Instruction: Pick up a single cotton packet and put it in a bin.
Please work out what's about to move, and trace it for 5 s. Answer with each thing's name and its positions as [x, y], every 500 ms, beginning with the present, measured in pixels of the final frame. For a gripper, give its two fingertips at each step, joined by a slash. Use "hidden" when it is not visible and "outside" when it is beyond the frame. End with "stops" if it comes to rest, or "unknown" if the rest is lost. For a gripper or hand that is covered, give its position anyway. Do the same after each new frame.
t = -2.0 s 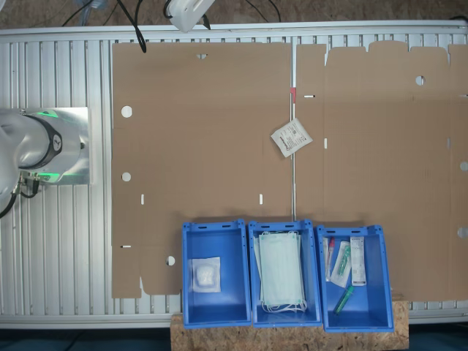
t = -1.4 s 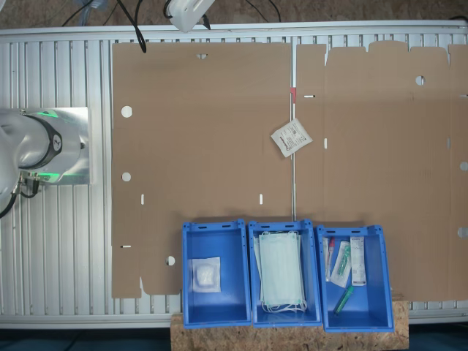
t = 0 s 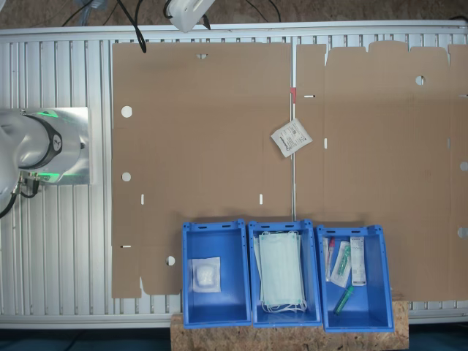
robot gripper: [210, 29]/[238, 0] [224, 39]/[253, 10] [238, 49]/[267, 19] [257, 64]/[286, 35] [275, 78]/[303, 51] [293, 102]/[322, 75] [294, 124]/[321, 99] [291, 141]/[318, 117] [283, 148]/[310, 125] [279, 146]/[304, 123] [275, 144]/[299, 122]

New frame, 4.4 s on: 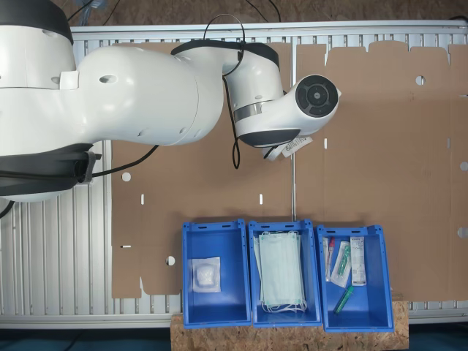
robot gripper: [280, 146]/[306, 124] [275, 143]/[299, 121] [276, 148]/[301, 127] [281, 153]/[306, 131] [286, 157]/[311, 135] [287, 158]/[312, 136] [285, 156]/[309, 135] stops

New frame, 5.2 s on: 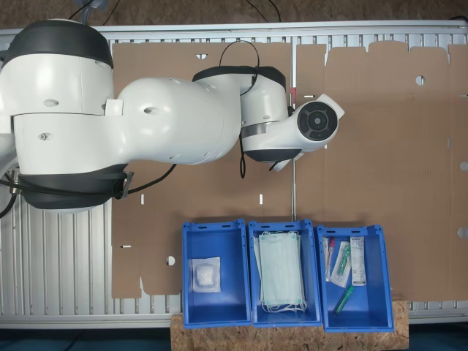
robot gripper: [283, 155]/[306, 134] [283, 155]/[306, 134] [287, 151]/[303, 137] [291, 147]/[298, 142] [293, 146]/[296, 143] [294, 145]/[297, 143] [298, 145]/[301, 143] [298, 156]/[302, 153] [270, 193]/[274, 190] [249, 221]/[253, 218] [228, 248]/[232, 245]

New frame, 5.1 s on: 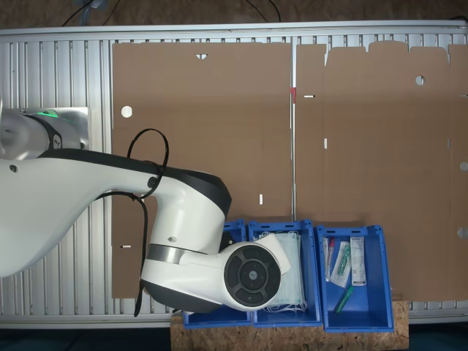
robot gripper: [224, 254]/[227, 251] [221, 253]/[225, 250] [221, 254]/[224, 251] [220, 257]/[224, 254] [220, 258]/[224, 255] [217, 261]/[227, 252] [211, 266]/[233, 247] [205, 271]/[239, 242] stops

